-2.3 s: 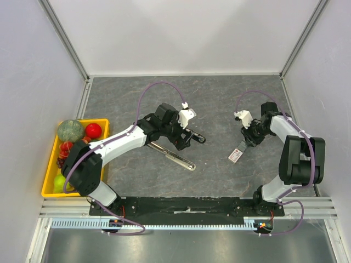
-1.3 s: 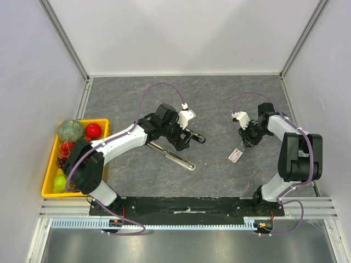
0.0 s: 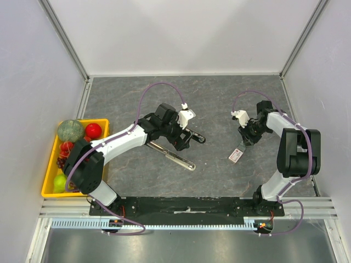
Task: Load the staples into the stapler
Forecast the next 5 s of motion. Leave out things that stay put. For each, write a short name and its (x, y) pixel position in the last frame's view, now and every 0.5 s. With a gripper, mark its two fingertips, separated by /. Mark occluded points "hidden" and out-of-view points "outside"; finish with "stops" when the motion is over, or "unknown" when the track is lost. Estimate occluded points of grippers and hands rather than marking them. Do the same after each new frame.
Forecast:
silver staple strip: (244, 145) (244, 145) (244, 145) (242, 145) (242, 145) (242, 145) (242, 145) (242, 145) (243, 142) (231, 127) (208, 127)
robot's left gripper: (179, 133)/(189, 146) (179, 133)/(189, 146) (179, 133)/(189, 146) (179, 133)/(189, 146) (179, 133)/(189, 146) (180, 133)/(189, 146) (180, 133)/(189, 146) (180, 133)/(189, 146) (179, 133)/(189, 146) (161, 120)/(173, 130) (132, 112)/(147, 118)
robot's right gripper: (244, 146)/(246, 144) (244, 145)/(246, 143) (244, 145)/(245, 143) (243, 146)/(244, 145) (244, 146)/(245, 144) (244, 146)/(245, 145) (242, 146)/(244, 144) (242, 146)/(243, 145) (244, 142)/(244, 141) (227, 124)/(227, 123) (198, 129)/(198, 128)

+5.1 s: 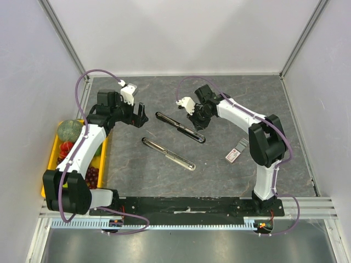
silver staple strip: (201, 130) (200, 131) (201, 133) (201, 136) stops

